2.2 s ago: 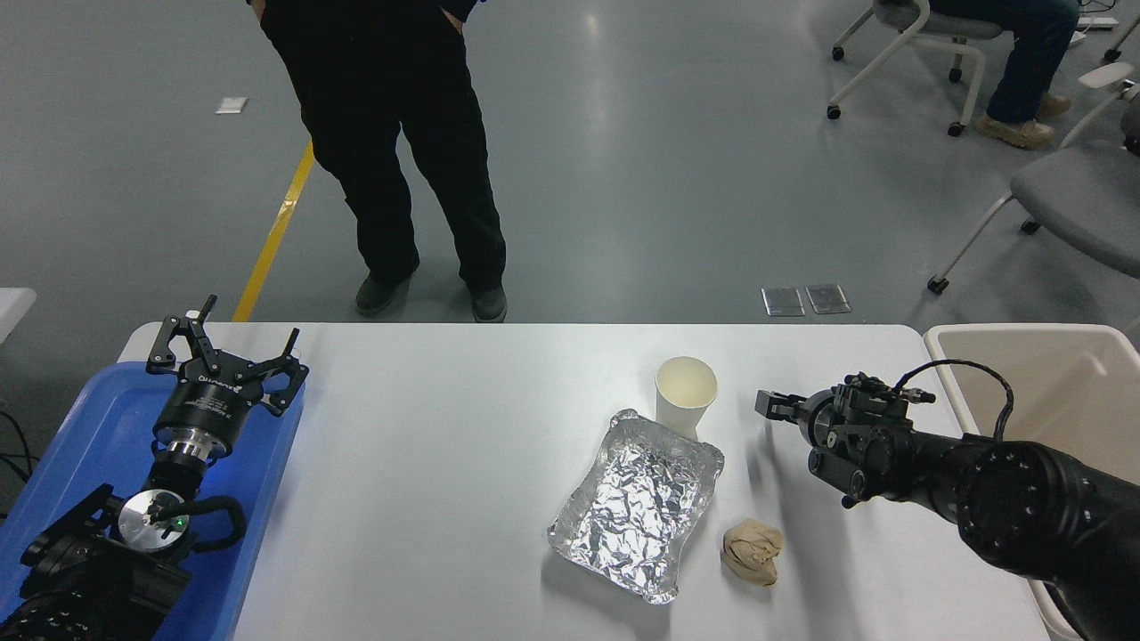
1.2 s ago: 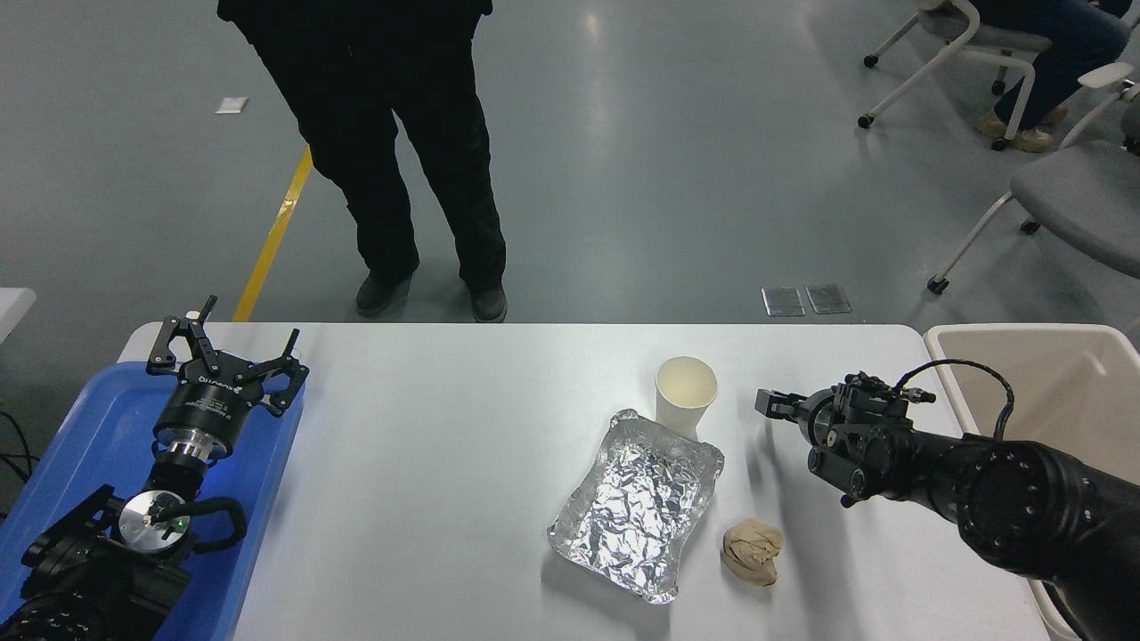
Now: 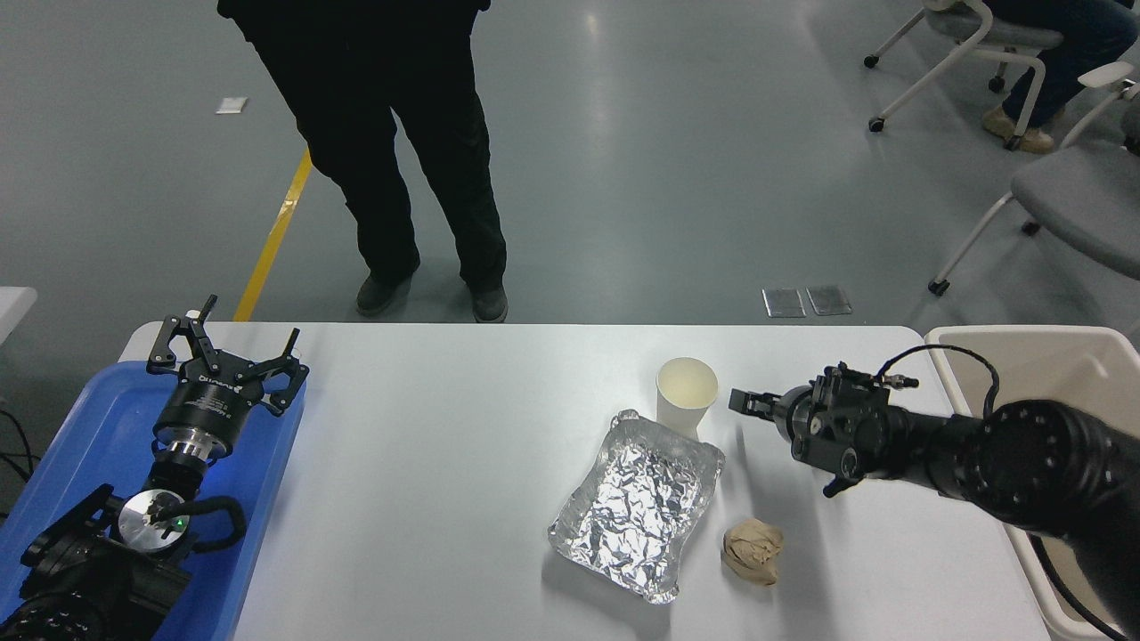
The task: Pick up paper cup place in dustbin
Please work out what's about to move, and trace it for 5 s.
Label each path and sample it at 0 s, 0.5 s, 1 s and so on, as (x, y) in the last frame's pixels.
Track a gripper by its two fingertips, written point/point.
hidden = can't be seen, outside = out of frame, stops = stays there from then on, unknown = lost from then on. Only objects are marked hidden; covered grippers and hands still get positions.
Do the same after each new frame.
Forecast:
robot's right gripper: (752, 401)/(816, 415) (781, 361)/(850, 374) (789, 331)/(868, 336) (741, 308)/(834, 315) (700, 299)/(800, 298) (680, 309)/(769, 313) (669, 354)/(743, 357) (694, 372)/(759, 382) (706, 380)/(751, 391) (717, 396)/(717, 396) (706, 392)/(706, 392)

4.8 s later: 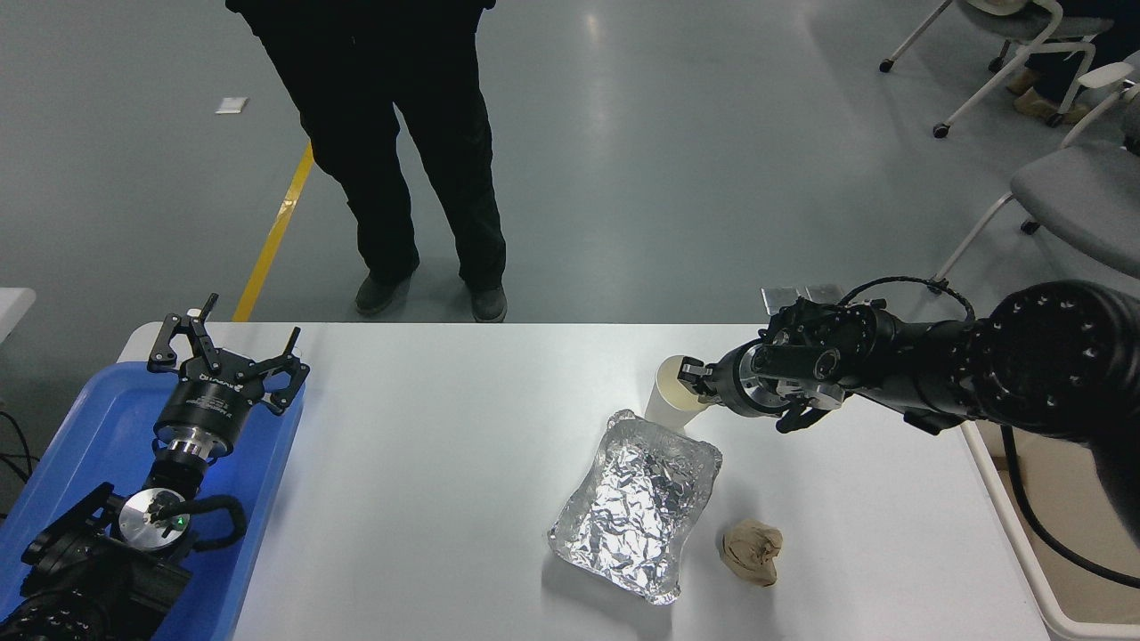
white paper cup: (679, 394) (674, 359) (697, 343) (718, 313) (739, 287) (969, 257) (1076, 340) (1115, 379) hidden (1038, 580) hidden
robot's right gripper: (709, 397)/(709, 397) (701, 365)/(701, 365) (735, 333)/(735, 333) (762, 298)/(762, 298) (803, 266)/(803, 266) (1036, 254)/(1036, 254) (1134, 346)/(1134, 346) outside outside outside outside

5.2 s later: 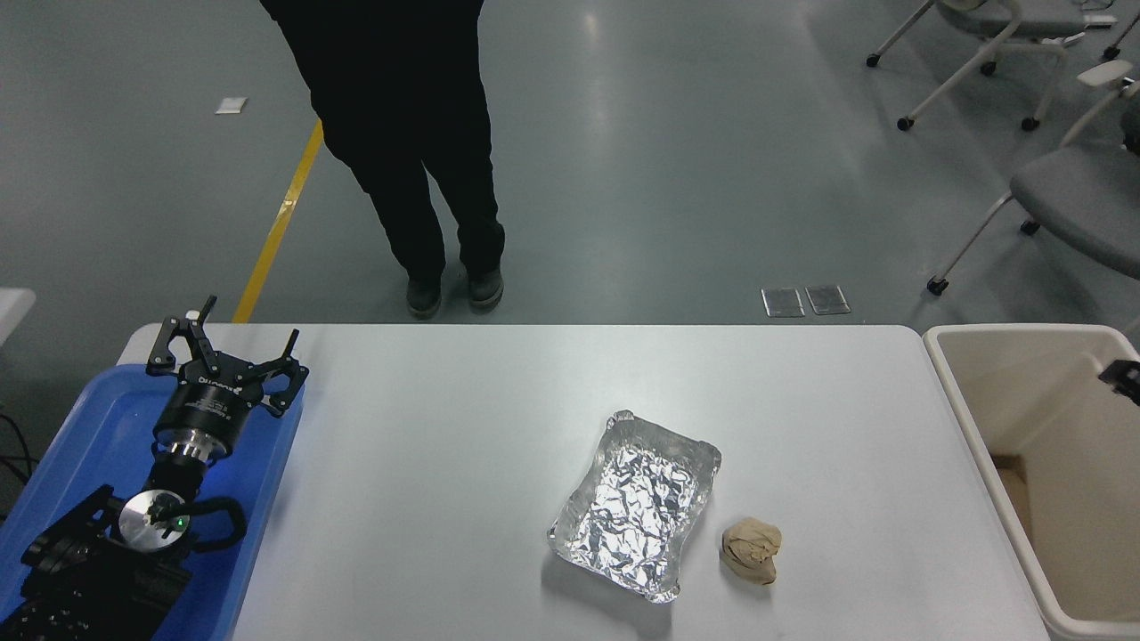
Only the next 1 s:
robot's right gripper: outside (1014, 362)/(1102, 400) (862, 327)/(955, 342)

